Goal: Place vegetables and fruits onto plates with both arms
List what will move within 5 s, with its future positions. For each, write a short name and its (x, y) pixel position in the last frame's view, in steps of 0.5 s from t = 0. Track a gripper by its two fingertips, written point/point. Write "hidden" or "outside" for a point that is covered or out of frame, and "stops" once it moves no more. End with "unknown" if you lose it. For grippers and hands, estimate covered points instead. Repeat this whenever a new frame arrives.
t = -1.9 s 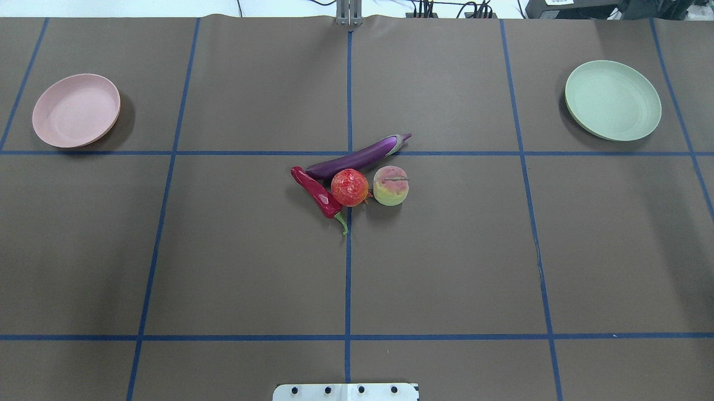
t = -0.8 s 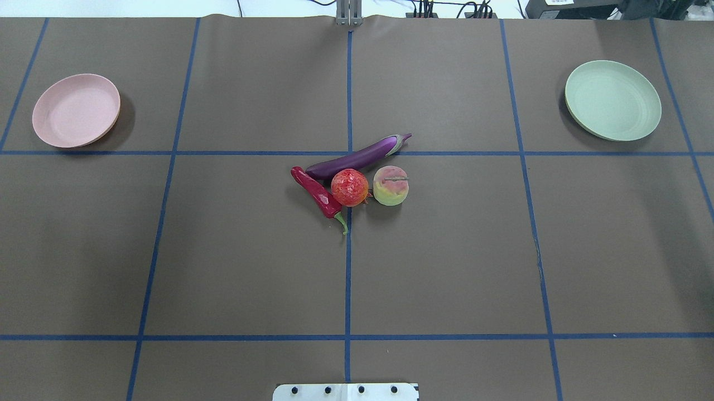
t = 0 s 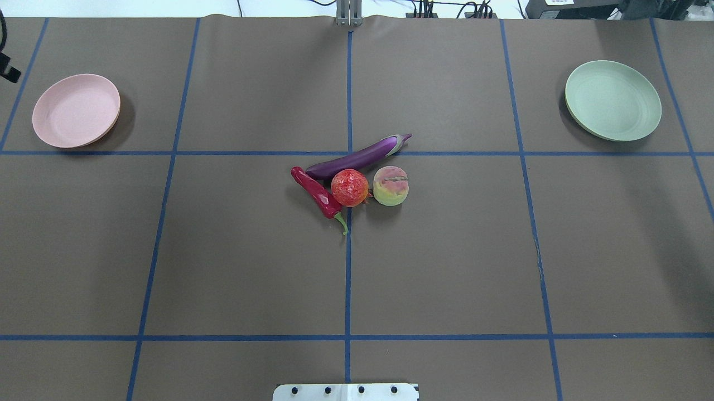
red chili pepper: (319, 197) (319, 197) (319, 197) (319, 197) (319, 197) (319, 197) (319, 197) (319, 197) (319, 200) (316, 203) (299, 184)
robot's left gripper: outside/(18, 79) (90, 108)/(133, 108) (200, 152)/(244, 141) (294, 173)/(335, 156) (324, 172)/(364, 155) (302, 166)/(340, 148) (282, 177)/(318, 159) (288, 187)/(317, 172) (292, 195)/(318, 182) (297, 194)/(316, 185) (291, 172)/(301, 167)

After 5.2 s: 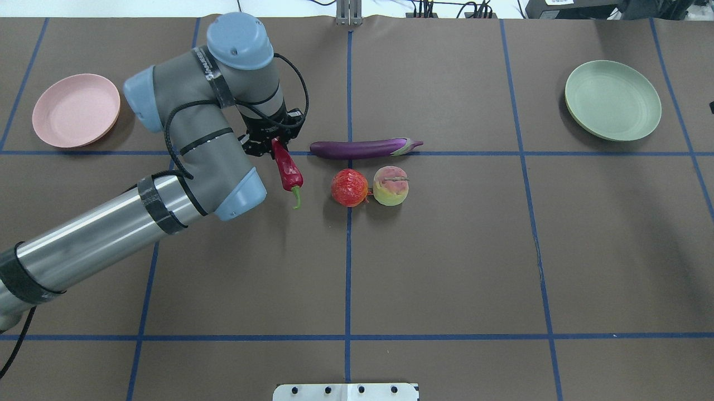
red chili pepper: (288, 168) (221, 129) (153, 90) hidden hidden hidden (88, 107) stops
robot's left gripper: (275, 156)/(285, 151) (221, 113)/(233, 110) (148, 70)/(161, 69) (99, 58)/(112, 59) (88, 62)/(101, 64) (95, 79)/(111, 83) (72, 61)/(115, 74) (60, 46)/(107, 59) stops
robot's right gripper: (711, 111)/outside (614, 94)/(656, 102) (517, 103)/(561, 112) (469, 121)/(513, 131) (446, 139)/(489, 150) (432, 153)/(475, 163) (400, 155)/(442, 165) (380, 154)/(419, 166) (371, 161)/(410, 172) (372, 165)/(410, 177) (371, 175)/(409, 186)

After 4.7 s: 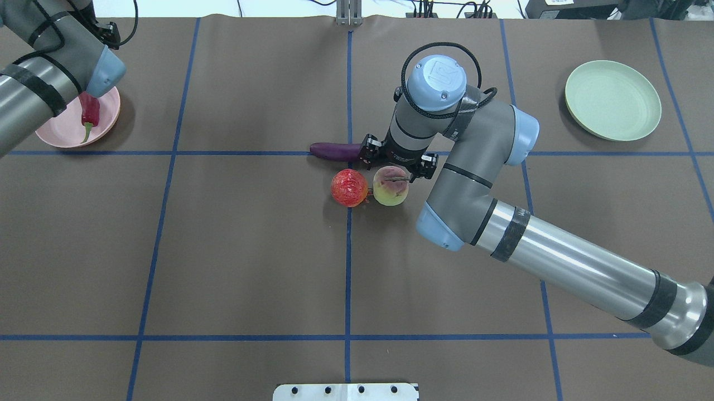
purple eggplant: (364, 149) (364, 149) (364, 149) (364, 149) (364, 149) (364, 149) (364, 149) (364, 144) (364, 139) (356, 124) (319, 81)
pink and green peach: (390, 186) (390, 186) (392, 186) (409, 159) (457, 122) (531, 89) (585, 69) (607, 65) (627, 62) (643, 64) (643, 87)
robot's left gripper: (58, 42)/(104, 54) (58, 41)/(105, 53) (71, 44)/(118, 53) (143, 68)/(187, 65) (244, 113)/(284, 99) (297, 152)/(329, 128) (315, 168)/(342, 142) (323, 172)/(346, 148) (328, 158)/(339, 147) (310, 121)/(320, 108) (275, 74)/(285, 61)
robot's right gripper: (371, 170)/(409, 181) (371, 177)/(409, 188) (376, 180)/(408, 189) (392, 152)/(425, 164) (439, 115)/(473, 126) (509, 86)/(544, 90) (564, 67)/(598, 66) (593, 60)/(627, 56) (611, 60)/(645, 53) (623, 65)/(657, 57) (618, 100)/(650, 90)

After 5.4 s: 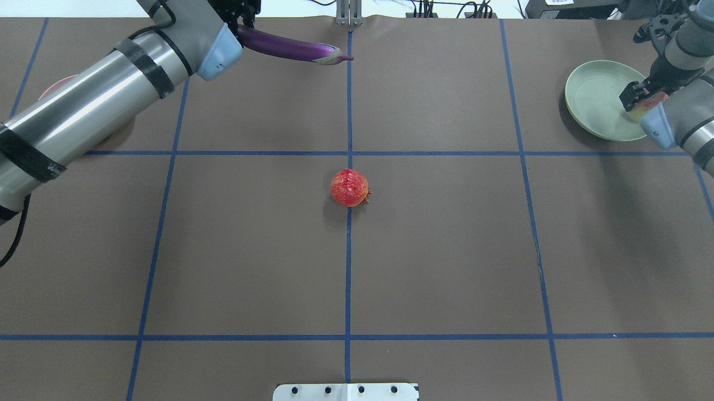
purple eggplant: (290, 47) (225, 34) (151, 44) (75, 72) (73, 92) (73, 112) (71, 127) (62, 127) stops
robot's left gripper: (239, 47)/(250, 36) (175, 21)/(189, 13) (117, 20)/(134, 16) (60, 36)/(78, 36) (40, 62)/(57, 64) (50, 83)/(66, 85) (61, 96)/(77, 98) (52, 97)/(68, 99) (33, 69)/(69, 69) (20, 37)/(65, 34) (15, 32)/(60, 28)
robot's right gripper: (627, 109)/(659, 98) (612, 94)/(651, 87) (566, 85)/(607, 88) (490, 107)/(531, 116) (436, 121)/(478, 133) (404, 127)/(446, 142) (376, 142)/(417, 157) (354, 153)/(396, 169) (341, 167)/(383, 182) (327, 173)/(367, 187) (323, 177)/(363, 189)

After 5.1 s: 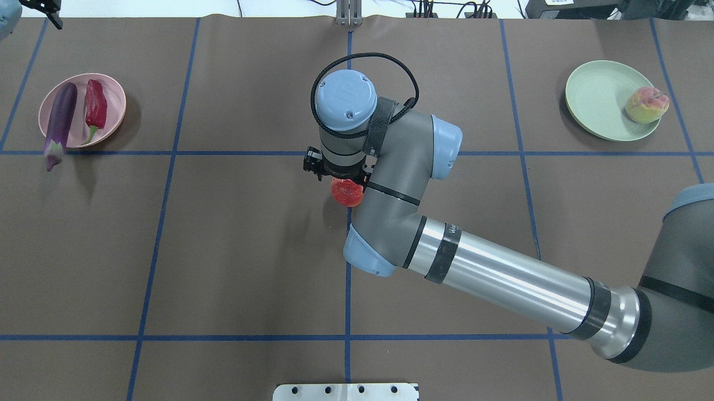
red pomegranate: (350, 187) (352, 188) (353, 183) (378, 156) (442, 111) (518, 76) (575, 58) (589, 70) (603, 82) stops
robot's left gripper: (15, 32)/(60, 28) (15, 31)/(60, 28) (16, 23)/(61, 18) outside/(32, 50) outside outside outside outside outside outside outside
robot's right gripper: (323, 178)/(363, 189) (332, 182)/(371, 190) (337, 183)/(370, 189) (355, 153)/(389, 160) (421, 112)/(457, 114) (506, 67)/(542, 63) (566, 63)/(599, 55) (595, 84)/(627, 74) (598, 83)/(637, 75) (638, 87)/(678, 84) (711, 128)/outside

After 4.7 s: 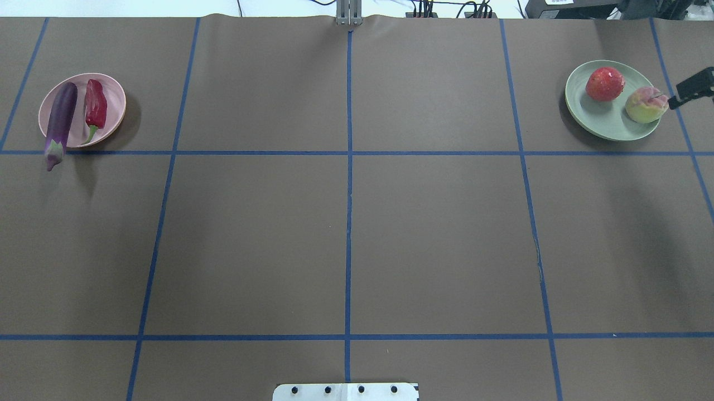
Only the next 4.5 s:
robot's right gripper: (670, 105)/(711, 104) outside outside outside outside outside outside outside stops

